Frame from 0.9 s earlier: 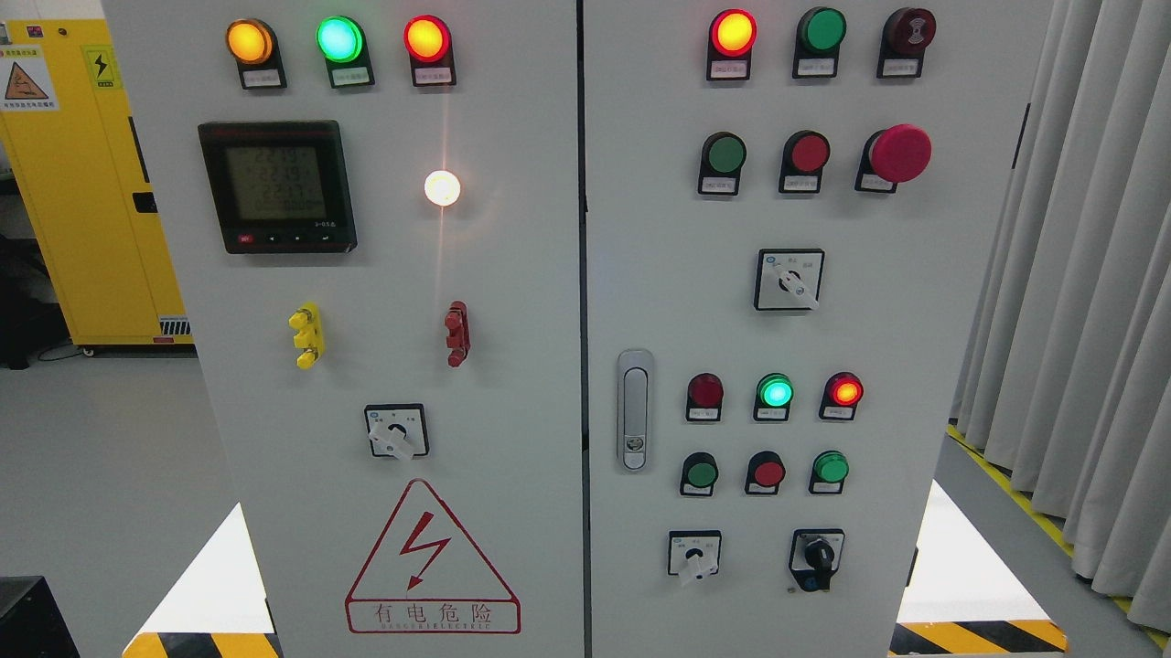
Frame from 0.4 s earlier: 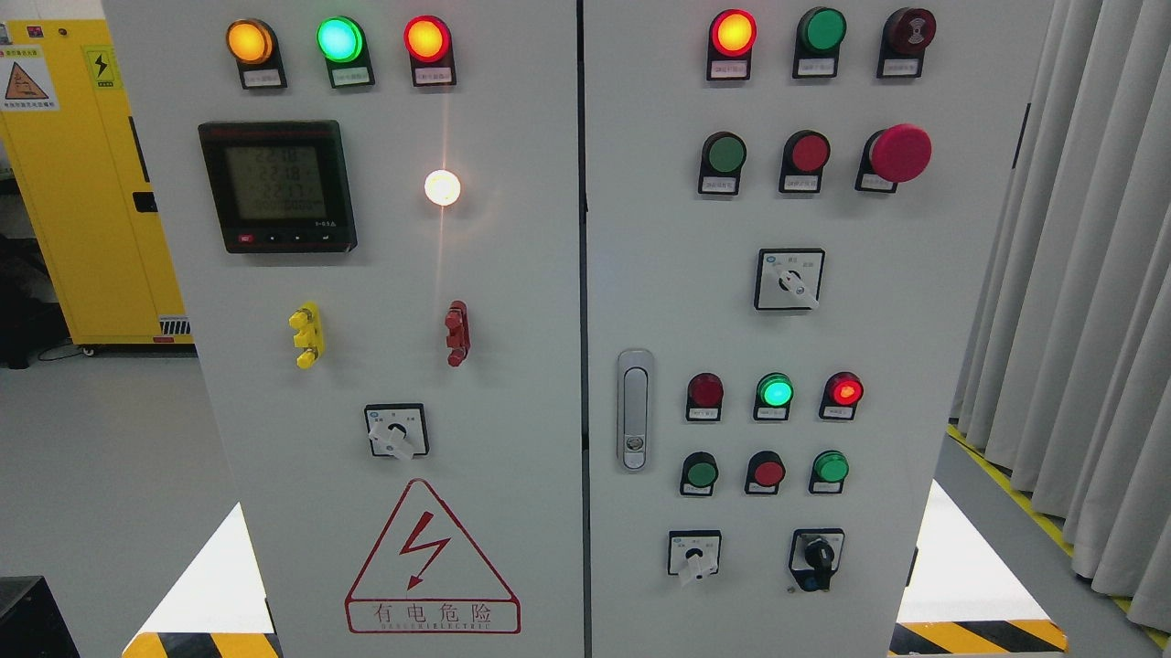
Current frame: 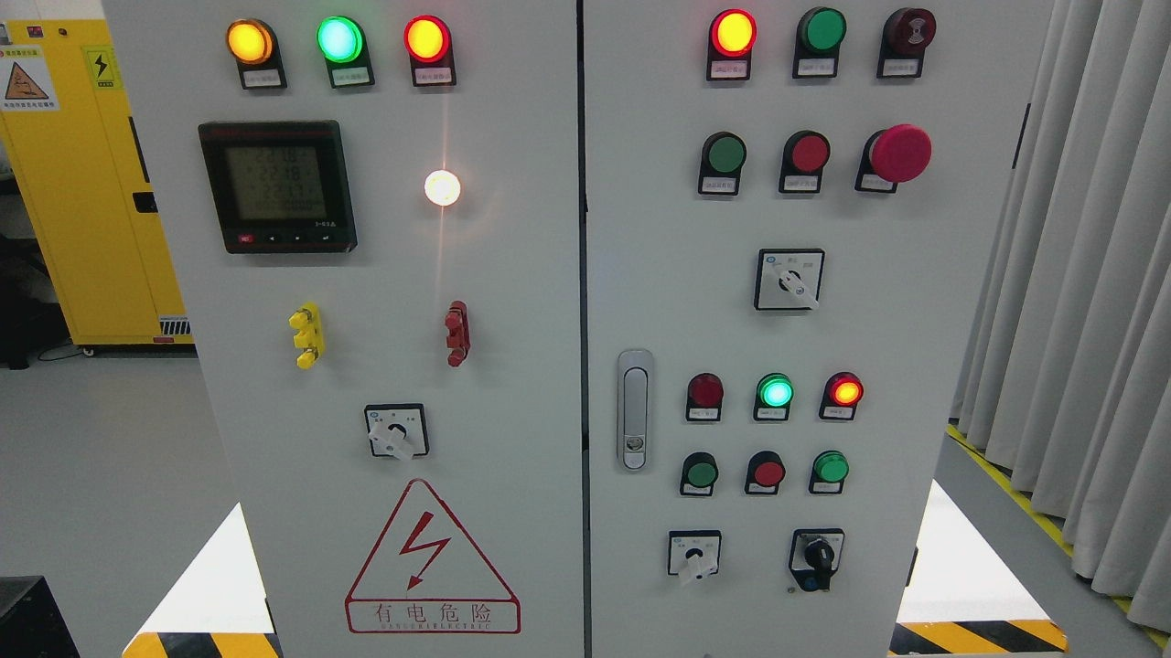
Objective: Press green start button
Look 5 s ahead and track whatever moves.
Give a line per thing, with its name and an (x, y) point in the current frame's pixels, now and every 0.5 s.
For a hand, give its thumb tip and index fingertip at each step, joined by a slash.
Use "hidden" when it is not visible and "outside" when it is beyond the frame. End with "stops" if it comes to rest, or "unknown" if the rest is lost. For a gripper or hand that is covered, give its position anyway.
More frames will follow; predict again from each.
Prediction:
robot hand: outside (710, 656)/(708, 638) (719, 642)/(720, 595) (728, 627)/(732, 553) (733, 611)/(738, 516) (723, 594)/(724, 503) (713, 578)/(710, 490) (704, 565)/(698, 479) stops

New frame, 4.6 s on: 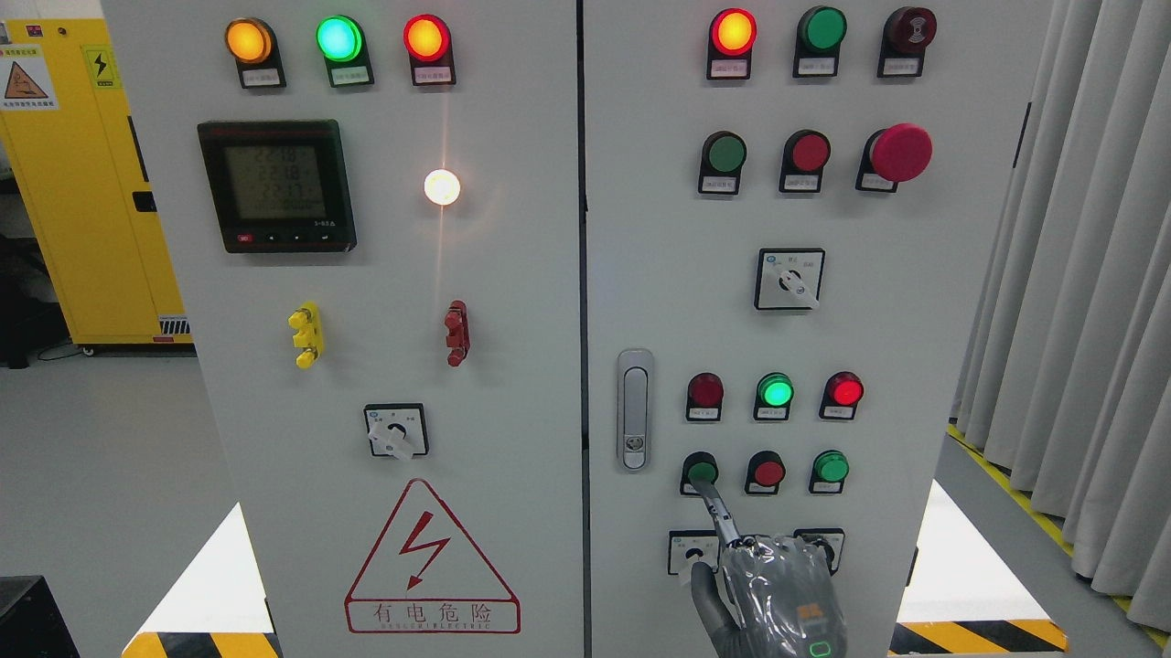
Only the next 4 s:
robot hand: (701, 565)/(697, 479) (698, 562)/(696, 477) (695, 559)/(695, 475) (692, 559)/(693, 475) (696, 558)/(698, 474) (708, 556)/(708, 470) (708, 567)/(720, 482) (704, 574)/(730, 487) (701, 579)/(739, 490)

